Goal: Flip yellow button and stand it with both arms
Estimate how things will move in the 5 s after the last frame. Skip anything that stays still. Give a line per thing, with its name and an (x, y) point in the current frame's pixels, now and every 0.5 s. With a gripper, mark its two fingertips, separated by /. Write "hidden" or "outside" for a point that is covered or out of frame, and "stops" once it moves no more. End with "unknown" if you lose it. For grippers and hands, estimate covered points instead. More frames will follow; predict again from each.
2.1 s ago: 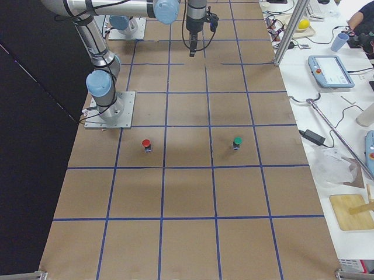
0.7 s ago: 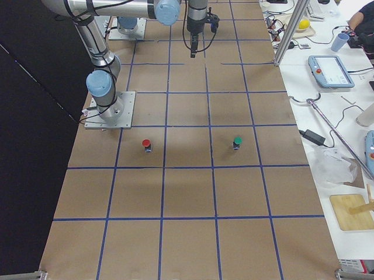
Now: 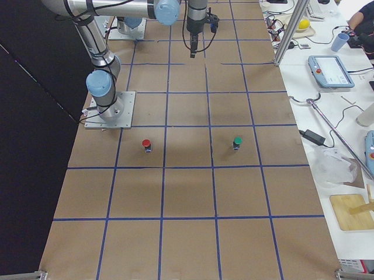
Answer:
robot's left gripper: outside/(192, 1) (195, 0)/(192, 6) (195, 5)/(190, 10) (195, 6)/(191, 11) (196, 7)/(191, 11) (196, 7)/(194, 9) (199, 6)/(197, 7) (205, 11)/(204, 11) (204, 8)/(204, 5) outside outside
robot's right gripper: (193, 46)/(193, 58) (193, 46)/(192, 58) (193, 46)/(192, 58) (193, 47)/(192, 58) (193, 47)/(191, 59) (193, 47)/(190, 58) (192, 47)/(188, 58) (193, 42)/(186, 53) (204, 21)/(191, 33) (208, 1)/(192, 12) outside/(192, 3)

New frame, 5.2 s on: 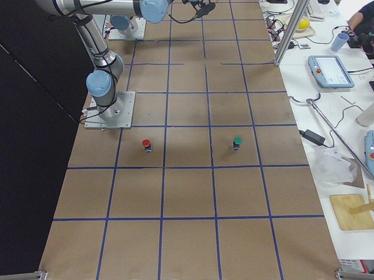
yellow push button: hidden hidden hidden hidden hidden hidden hidden hidden hidden (203, 60) (199, 94)
robot's left gripper: outside outside outside outside outside outside outside outside (199, 9)/outside (200, 5)/(202, 6) outside
robot's right gripper: outside outside outside outside outside outside outside (213, 2)/(205, 6) (211, 28)/(205, 33) (206, 54)/(201, 60) (201, 92)/(196, 96)

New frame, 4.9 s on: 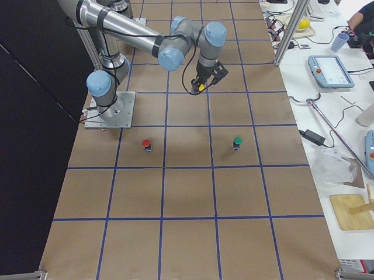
yellow push button: (199, 89) (198, 117) (197, 126) (196, 133) (195, 140) (193, 142) stops
robot's left gripper: outside/(203, 0) outside outside outside outside outside outside stops
robot's right gripper: (202, 85)/(196, 90) (201, 115)/(195, 119) (201, 131)/(195, 134) (201, 138)/(195, 140) (198, 139)/(192, 141) (196, 140)/(190, 142) (199, 139)/(188, 142) (198, 132)/(184, 137) (199, 112)/(188, 120) (203, 79)/(196, 89) (197, 48)/(194, 59)

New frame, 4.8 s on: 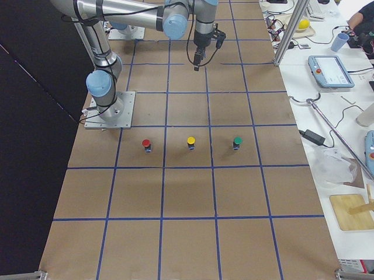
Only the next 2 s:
robot's right gripper: (201, 61)/(196, 71) (191, 41)/(188, 52) stops

